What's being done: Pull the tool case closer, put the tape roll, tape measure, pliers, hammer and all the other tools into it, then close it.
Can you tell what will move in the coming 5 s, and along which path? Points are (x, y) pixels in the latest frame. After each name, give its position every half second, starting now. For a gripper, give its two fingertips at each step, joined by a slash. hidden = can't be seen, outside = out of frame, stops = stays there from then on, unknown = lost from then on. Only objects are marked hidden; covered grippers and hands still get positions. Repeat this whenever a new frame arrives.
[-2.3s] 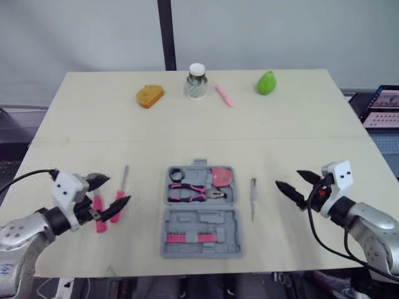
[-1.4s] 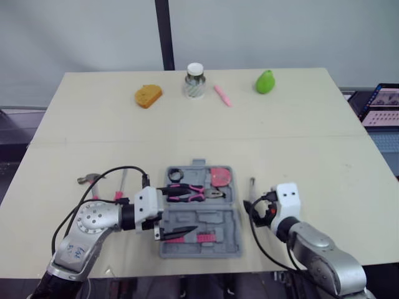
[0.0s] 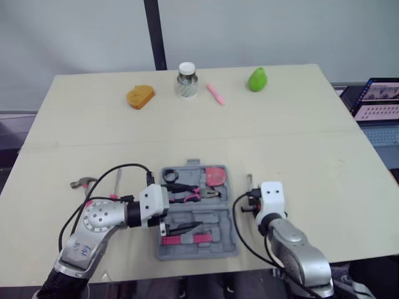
clear voltage tester screwdriver: (251, 194) (251, 187) (236, 183) (216, 190) (203, 201) (197, 209) (194, 213) (191, 215) (188, 215) (186, 216) (184, 216)
left gripper: (198, 187)/(203, 222) (187, 186)/(196, 217) (164, 193)/(179, 220) (147, 209)/(169, 234) (145, 220)/(169, 244) (147, 219)/(172, 244) (144, 221)/(169, 244) (140, 224)/(166, 245) stops
right gripper: (248, 197)/(254, 197) (249, 190)/(254, 188) (237, 188)/(241, 184) (220, 194)/(221, 189) (208, 204)/(208, 198) (201, 212)/(201, 207) (197, 215)/(197, 210) (194, 217)/(194, 212) (192, 217)/(192, 212) (189, 217)/(189, 212) (188, 218)/(188, 212)

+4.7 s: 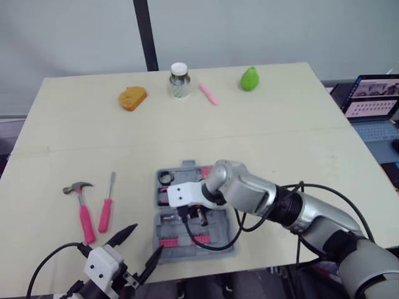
left gripper: (138, 224)/(164, 245) (138, 223)/(164, 244) (138, 223)/(163, 244) (139, 222)/(165, 243) (141, 218)/(166, 239) (141, 216)/(165, 237) (139, 216)/(164, 237) (139, 216)/(163, 237) (134, 211)/(158, 232) (127, 206)/(151, 226) (99, 203)/(124, 219)
right gripper: (188, 217)/(188, 212) (187, 218)/(187, 212) (186, 219)/(186, 212) (184, 227)/(181, 202) (175, 216)/(174, 200) (175, 209)/(175, 205) (180, 213)/(180, 210) (182, 215)/(182, 212) (190, 207)/(190, 202) (200, 197)/(201, 191) (228, 193)/(232, 181)

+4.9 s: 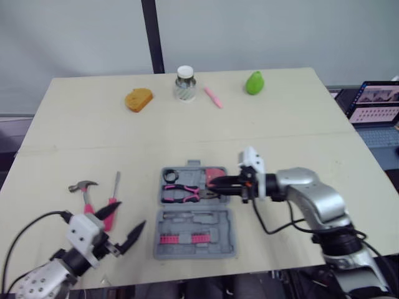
clear voltage tester screwdriver: (185, 214) (183, 215) (182, 215) (183, 215) (187, 214) (191, 212) stops
pink-handled hammer: (87, 209) (85, 211) (84, 212) (86, 211) (91, 207) (97, 204) (95, 205) (97, 203) stops
left gripper: (122, 202)/(146, 221) (42, 207)/(72, 216) (27, 207)/(59, 214) (31, 204)/(63, 211) (35, 203)/(66, 210) (38, 203)/(69, 210) (44, 201)/(74, 208) (49, 207)/(84, 207) (79, 197)/(109, 192) (75, 190)/(101, 185) (76, 185)/(100, 183)
right gripper: (208, 189)/(209, 181) (275, 200)/(287, 183) (286, 196)/(300, 182) (284, 191)/(298, 177) (281, 192)/(295, 178) (279, 192)/(293, 178) (277, 187)/(292, 172) (256, 169)/(267, 149) (224, 181)/(228, 154) (210, 178)/(212, 148) (206, 173)/(208, 142)

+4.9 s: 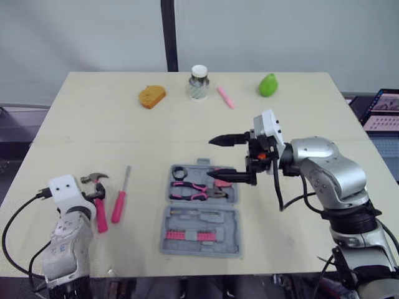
pink-handled hammer: (99, 201) (99, 201) (99, 201) (99, 201) (100, 200) (99, 198) (92, 197) (98, 191) (137, 194) (170, 199) (184, 209)
left gripper: (75, 186)/(100, 183) (79, 184)/(102, 182) (82, 183)/(104, 181) (85, 182)/(107, 181) (91, 183)/(103, 183) (93, 184)/(100, 183) (88, 181)/(94, 181) (113, 171)/(118, 174) (165, 187)/(165, 192) (198, 200)/(197, 205) (209, 210)/(207, 215)
right gripper: (206, 173)/(208, 142) (205, 173)/(208, 142) (204, 172)/(207, 141) (204, 171)/(207, 141) (204, 172)/(207, 142) (204, 172)/(207, 141) (204, 171)/(207, 140) (212, 180)/(214, 150) (232, 201)/(232, 170) (239, 209)/(239, 179) (243, 214)/(244, 184)

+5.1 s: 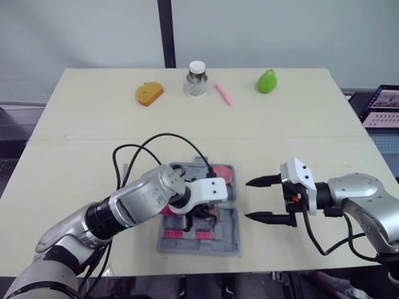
pink-handled hammer: (186, 212) (194, 216) (197, 218) (199, 221) (201, 223) stops
left gripper: (211, 212)/(209, 217) (219, 216)/(218, 221) (222, 218)/(220, 223) (224, 221)/(222, 226) (225, 222)/(224, 227) (226, 222)/(225, 227) (227, 220)/(226, 228) (231, 213)/(231, 230) (224, 207)/(227, 216) (204, 212)/(205, 216) (203, 216)/(204, 220)
right gripper: (244, 215)/(245, 184) (249, 216)/(250, 185) (251, 215)/(251, 185) (252, 215)/(253, 184) (253, 215)/(254, 184) (253, 215)/(254, 184) (253, 215)/(254, 184) (253, 214)/(254, 183) (255, 210)/(256, 180) (263, 211)/(263, 180) (269, 218)/(268, 185)

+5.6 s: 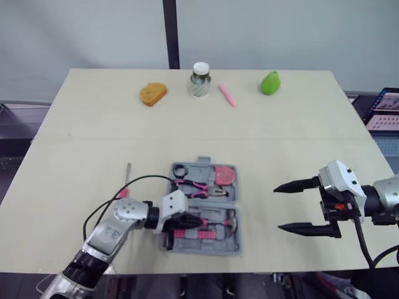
clear voltage tester screwdriver: (193, 211) (193, 211) (193, 212) (193, 213) (192, 214) (190, 214) stops
pink-handled hammer: (203, 222) (203, 222) (203, 222) (202, 224) (201, 225) (200, 225) stops
left gripper: (203, 220)/(203, 224) (203, 220)/(203, 224) (204, 220)/(204, 224) (205, 222)/(205, 226) (202, 220)/(202, 224) (151, 207)/(160, 215) (66, 199)/(90, 210) (56, 204)/(84, 211) (82, 206)/(109, 207) (96, 206)/(123, 204) (102, 202)/(129, 200)
right gripper: (277, 227)/(273, 191) (277, 227)/(273, 191) (276, 229)/(271, 194) (276, 229)/(271, 194) (276, 226)/(272, 192) (283, 215)/(285, 188) (299, 199)/(311, 183) (289, 196)/(296, 176) (249, 188)/(245, 159) (236, 188)/(229, 157) (234, 191)/(226, 159)

